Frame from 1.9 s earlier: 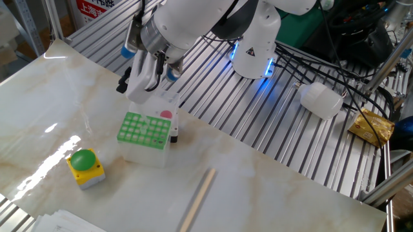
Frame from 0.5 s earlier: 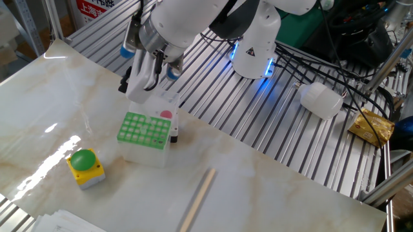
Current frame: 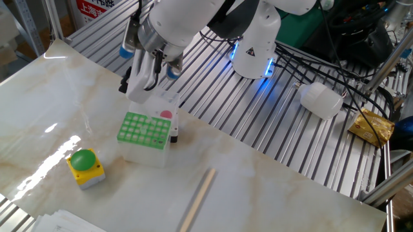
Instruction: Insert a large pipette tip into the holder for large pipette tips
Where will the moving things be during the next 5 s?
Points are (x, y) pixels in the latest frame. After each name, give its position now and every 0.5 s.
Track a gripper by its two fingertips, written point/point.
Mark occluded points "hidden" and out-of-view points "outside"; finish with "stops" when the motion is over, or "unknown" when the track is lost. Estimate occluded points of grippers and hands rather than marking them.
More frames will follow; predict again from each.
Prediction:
large clear pipette tip: (149, 119) (149, 119) (146, 117) (142, 114) (143, 115) (144, 116) (147, 118) stops

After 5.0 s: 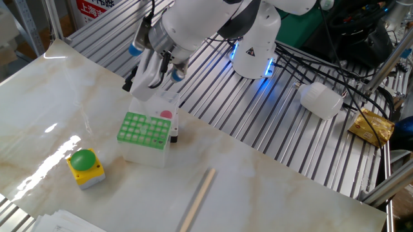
gripper: (126, 86)/(125, 88) (128, 87)/(128, 89) (129, 88)/(128, 90) (129, 92)/(128, 94) (130, 94)/(129, 96) (133, 94)/(132, 96) (134, 94)/(133, 96) (134, 94)/(133, 96) (134, 94)/(133, 96) (139, 84)/(128, 106) (143, 81)/(133, 104)

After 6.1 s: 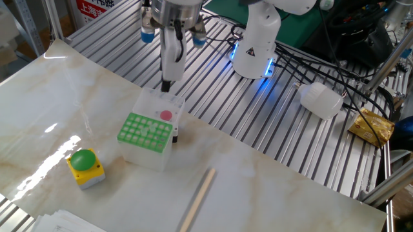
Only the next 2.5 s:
gripper: (153, 76)/(147, 100) (153, 76)/(147, 100) (157, 77)/(152, 94) (171, 74)/(171, 74) (175, 68)/(175, 68) (179, 61)/(179, 61)

